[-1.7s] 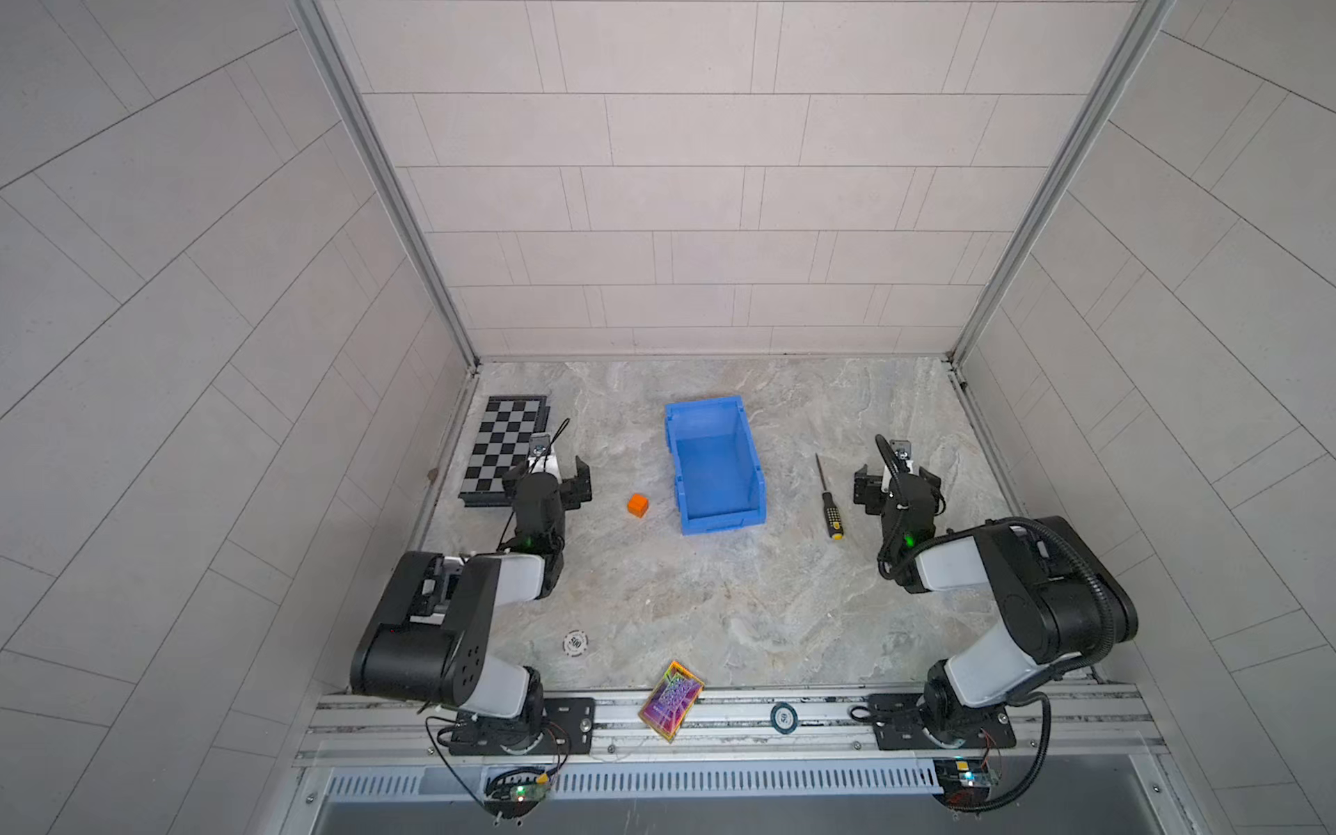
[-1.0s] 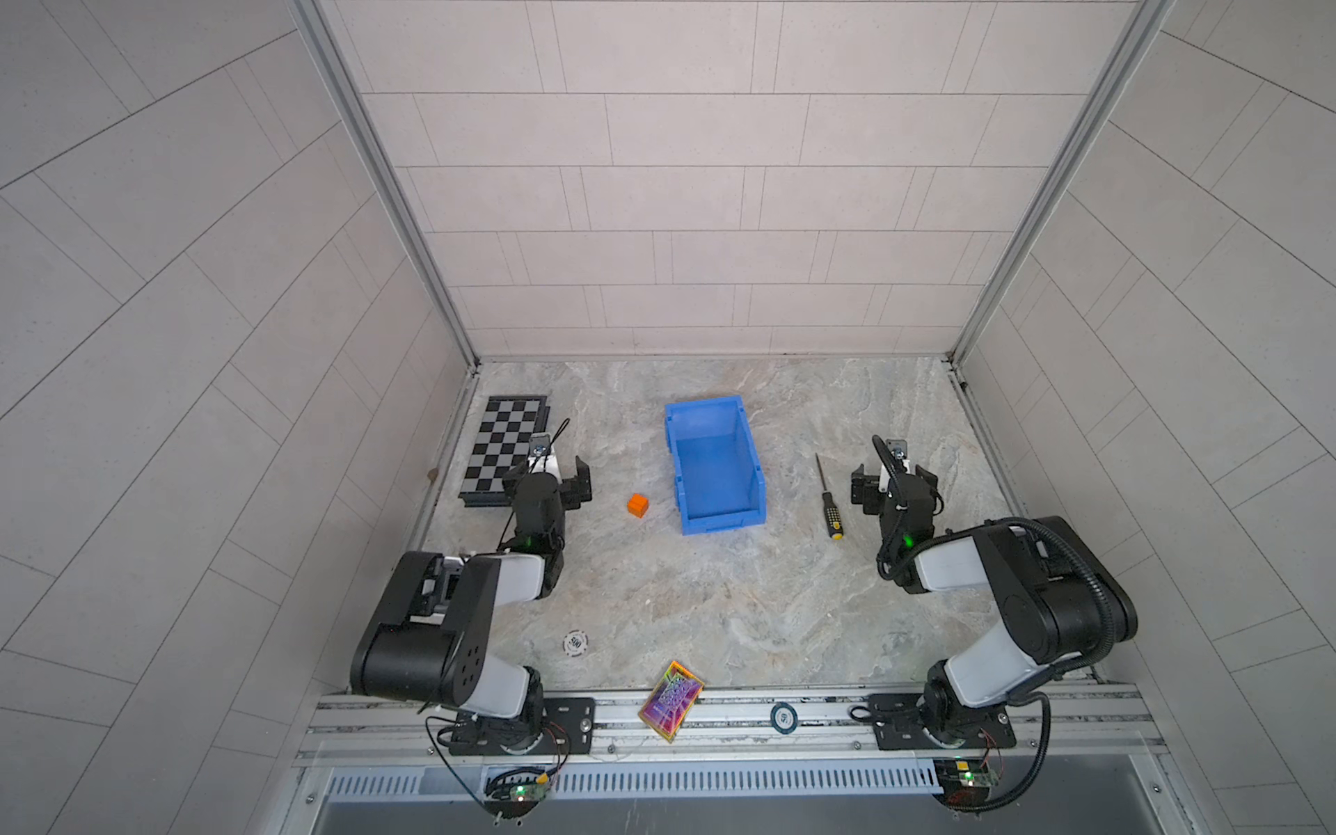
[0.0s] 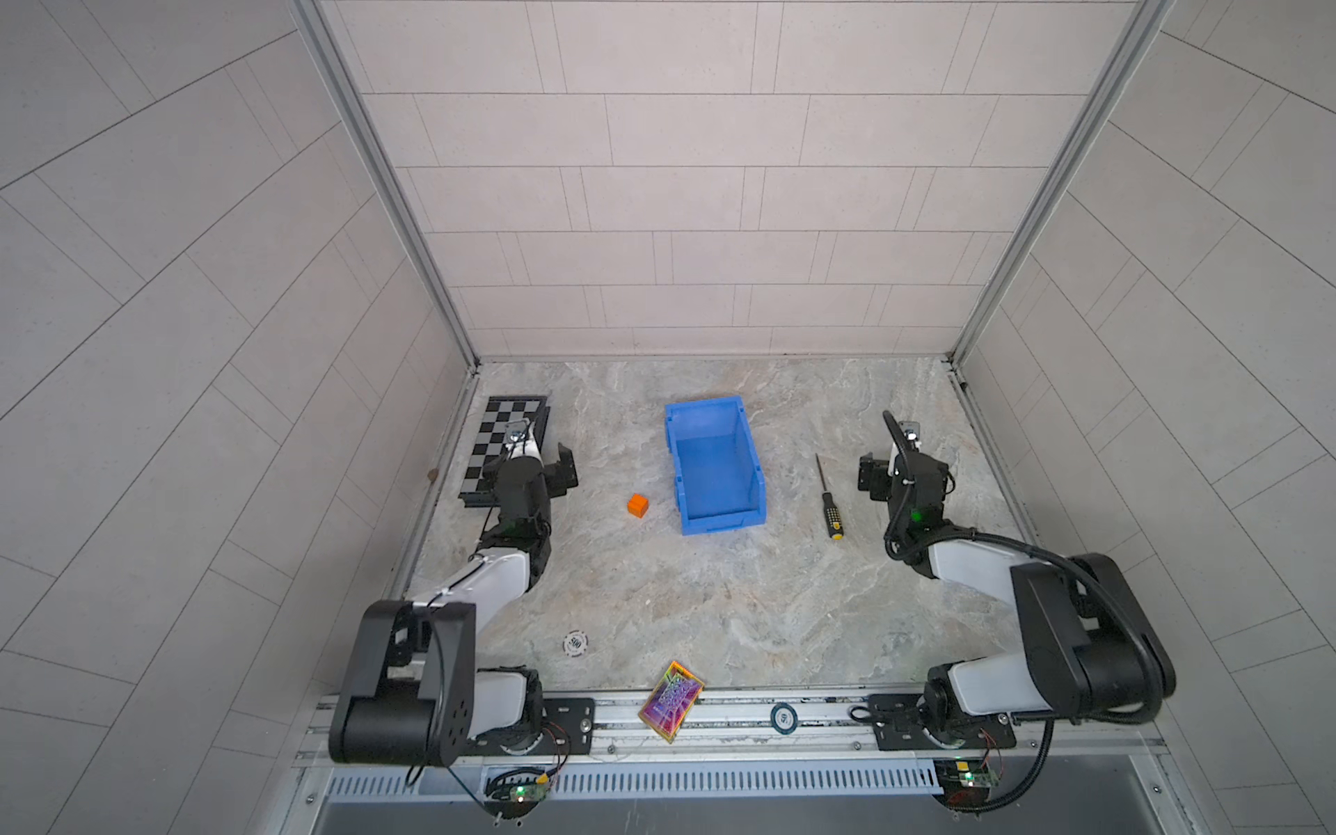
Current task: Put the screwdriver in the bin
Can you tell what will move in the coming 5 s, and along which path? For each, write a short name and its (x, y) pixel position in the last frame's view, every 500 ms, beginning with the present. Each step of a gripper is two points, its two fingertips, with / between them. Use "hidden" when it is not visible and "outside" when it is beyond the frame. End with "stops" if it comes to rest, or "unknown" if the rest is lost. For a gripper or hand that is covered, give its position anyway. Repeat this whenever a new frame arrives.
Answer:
black and yellow screwdriver: (829, 503) (829, 503) (829, 503) (829, 503) (829, 503) (830, 500) hidden hidden hidden hidden (710, 482)
left gripper: (499, 449)/(562, 443) (515, 432)/(572, 425) (522, 431)/(576, 425) (518, 440)/(572, 435) (511, 445)/(565, 441) (511, 447)/(565, 443) (512, 442)/(567, 437) (514, 436)/(568, 430) (505, 435)/(561, 429) (495, 438)/(553, 432) (484, 440)/(545, 434)
right gripper: (871, 455)/(931, 459) (845, 477)/(898, 479) (829, 503)/(873, 501) (822, 520)/(856, 516) (822, 520)/(846, 516) (826, 517)/(843, 513) (778, 504)/(794, 498) (718, 488)/(733, 480) (711, 499)/(727, 490) stops

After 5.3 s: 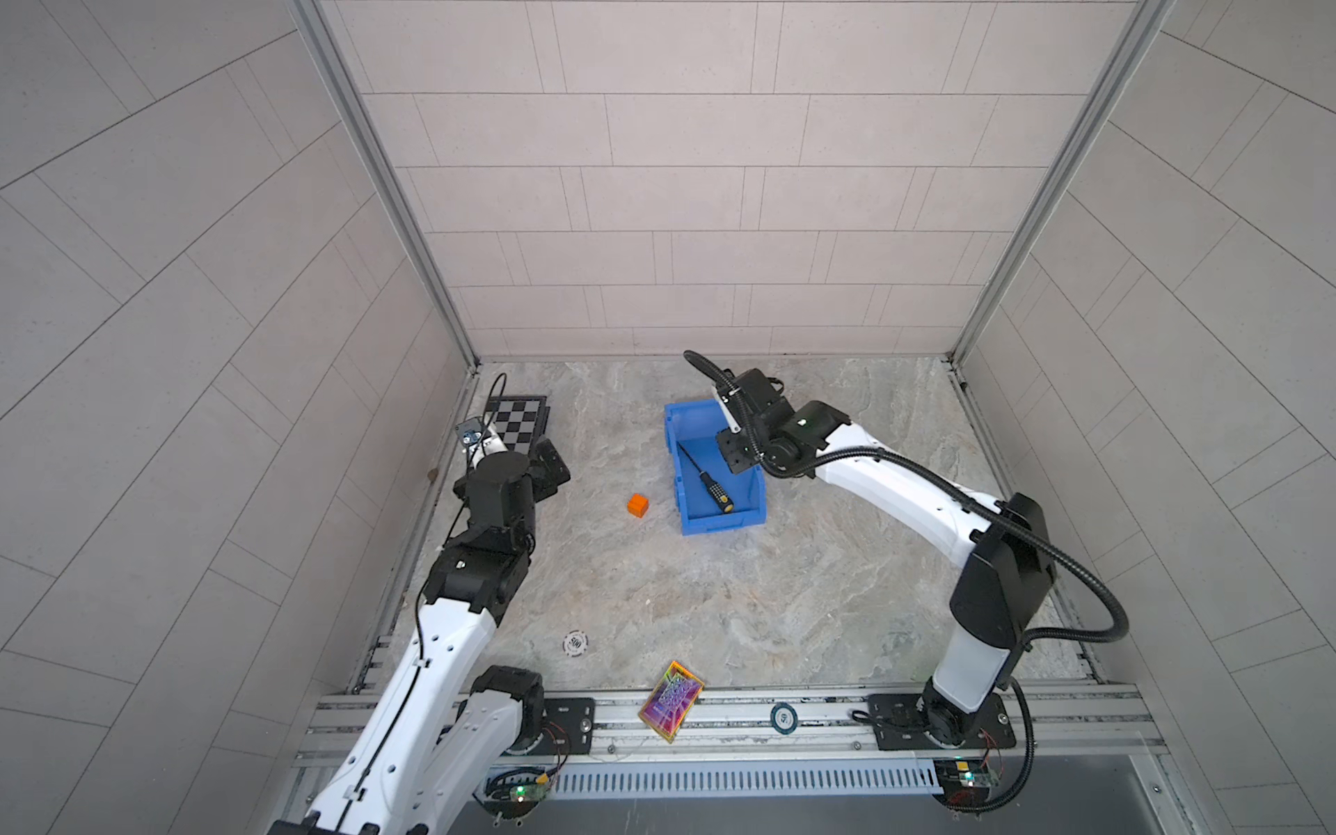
left gripper: (484, 443)/(547, 438) (488, 441)/(551, 437) (489, 436)/(552, 432) (490, 434)/(555, 430) (486, 436)/(552, 432) (473, 445)/(548, 439) (477, 455)/(548, 447) (498, 455)/(564, 447) (514, 463)/(576, 459) stops
right gripper: (726, 453)/(756, 440) (790, 420)/(828, 413) (846, 418)/(888, 416) (860, 431)/(904, 430) (867, 438)/(914, 438) (870, 446)/(922, 448) (862, 462)/(921, 462) stops

